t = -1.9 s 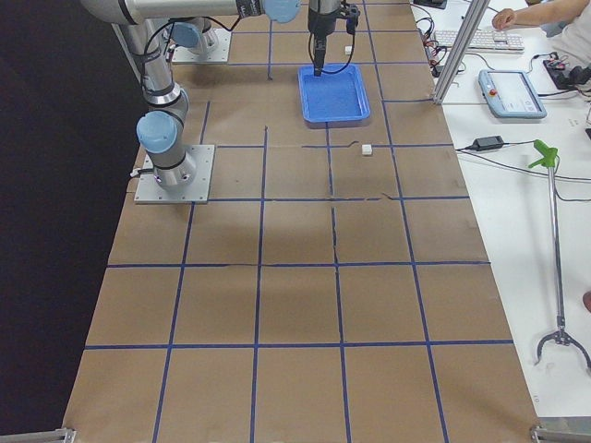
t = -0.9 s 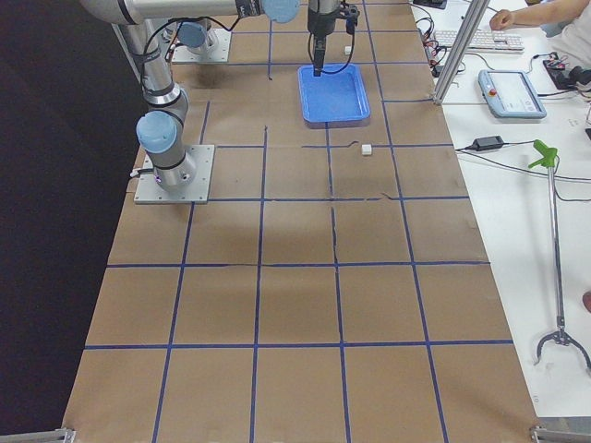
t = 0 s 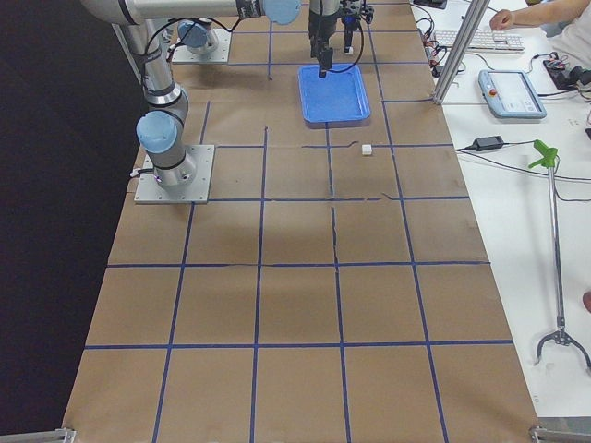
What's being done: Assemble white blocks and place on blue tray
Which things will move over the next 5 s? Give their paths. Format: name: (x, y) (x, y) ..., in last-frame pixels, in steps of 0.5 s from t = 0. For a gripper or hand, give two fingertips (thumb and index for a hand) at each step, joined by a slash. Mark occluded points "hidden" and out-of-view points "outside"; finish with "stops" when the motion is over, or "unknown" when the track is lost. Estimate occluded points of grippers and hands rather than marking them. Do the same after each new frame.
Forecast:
white block: (348, 50) hidden hidden hidden (328, 86) (327, 88) (326, 92) stops
right gripper: (322, 78)/(315, 60) (337, 93)/(316, 75) (362, 113)/(330, 106) (370, 125)/(339, 120) (377, 137)/(348, 134) (379, 145)/(353, 143) (378, 151)/(356, 149) (376, 151)/(358, 150) (373, 151)/(360, 150) (373, 149)/(362, 147) (373, 142)/(361, 140)
left gripper: (347, 52)/(349, 45) (346, 52)/(349, 46) outside outside (322, 86)/(332, 84) (322, 88)/(332, 86) (321, 91)/(331, 89) (319, 91)/(332, 89) (317, 90)/(334, 87) (311, 67)/(331, 64) (302, 26)/(323, 23)

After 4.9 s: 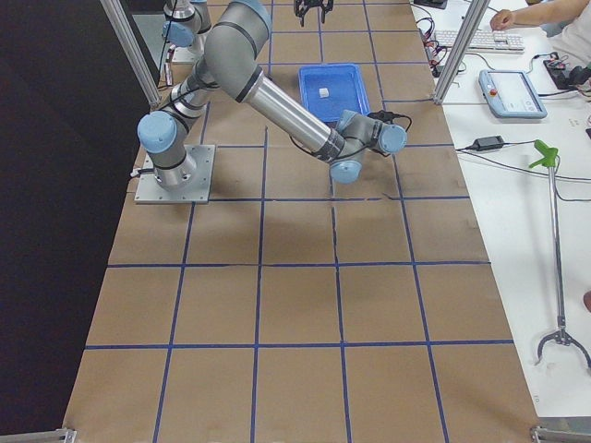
right gripper: (374, 145)/(363, 143) (362, 125)/(351, 123) (350, 109)/(339, 107) (336, 96)/(326, 95) (330, 93)/(320, 91) stops
human hand: (496, 29)/(490, 26) (496, 29)/(490, 26) (498, 28)/(491, 27) (500, 27)/(493, 28) (500, 26)/(492, 25) (497, 25)/(490, 20) (497, 25)/(490, 18) (499, 24)/(492, 19) (501, 23)/(495, 19) (513, 25)/(506, 24) (527, 28)/(519, 30)

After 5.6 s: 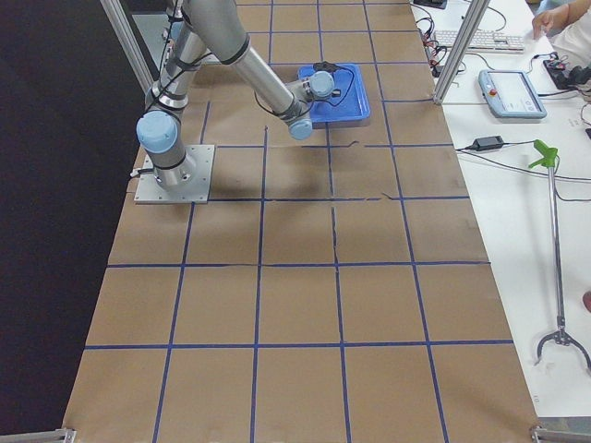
right gripper: (327, 93)/(317, 91) (327, 93)/(317, 91) (327, 93)/(317, 91) (327, 93)/(317, 91) (327, 93)/(317, 91) (327, 93)/(317, 91) (338, 93)/(320, 87) (347, 91)/(323, 80) (338, 86)/(321, 70) (329, 80)/(319, 63) (319, 75)/(316, 59)
human hand: (545, 31)/(536, 38) (542, 27)/(535, 29) (540, 22)/(534, 20) (538, 18)/(533, 14) (538, 18)/(533, 14) (538, 18)/(533, 14) (542, 16)/(536, 14) (545, 14)/(538, 15) (543, 18)/(535, 17) (539, 21)/(529, 18) (535, 24)/(518, 18)

